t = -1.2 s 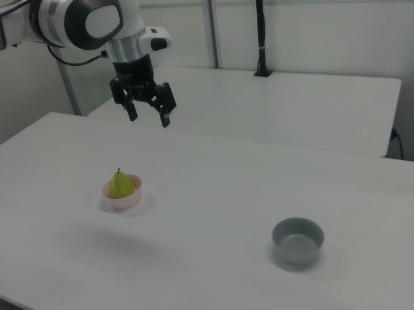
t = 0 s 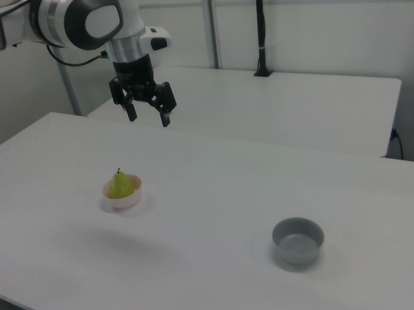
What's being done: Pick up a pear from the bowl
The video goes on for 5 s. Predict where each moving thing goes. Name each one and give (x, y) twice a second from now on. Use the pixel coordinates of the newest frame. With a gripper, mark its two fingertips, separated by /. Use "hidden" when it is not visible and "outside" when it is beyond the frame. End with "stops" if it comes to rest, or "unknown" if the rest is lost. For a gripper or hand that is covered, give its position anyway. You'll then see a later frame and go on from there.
green pear: (121, 187) (121, 187) (121, 187) (121, 187) (121, 187) (121, 187) (120, 187) (120, 173) (120, 156) (127, 142) (139, 131)
gripper: (166, 125)/(136, 120) (164, 132)/(128, 134) (149, 142)/(115, 143) (135, 159)/(105, 158) (130, 177)/(101, 175) (132, 186)/(106, 185) (129, 188)/(111, 187) (129, 183)/(111, 182) (126, 159)/(108, 157) (135, 138)/(115, 136) (146, 130)/(126, 127)

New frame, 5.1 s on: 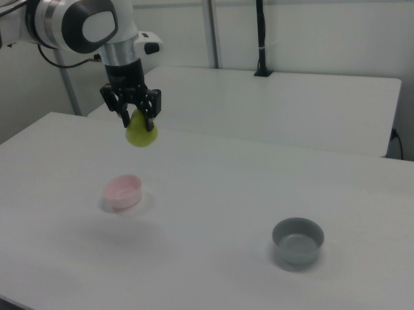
green pear: (141, 129) (171, 142) (199, 157) (219, 183) (233, 201) stops
gripper: (150, 129)/(130, 126) (171, 132)/(148, 132) (211, 155)/(189, 153) (237, 182)/(217, 180) (243, 204)/(224, 201) (246, 204)/(223, 200) (240, 182)/(209, 177) (198, 150)/(166, 144) (148, 129)/(119, 121) (163, 123)/(131, 116) (164, 124)/(133, 118)

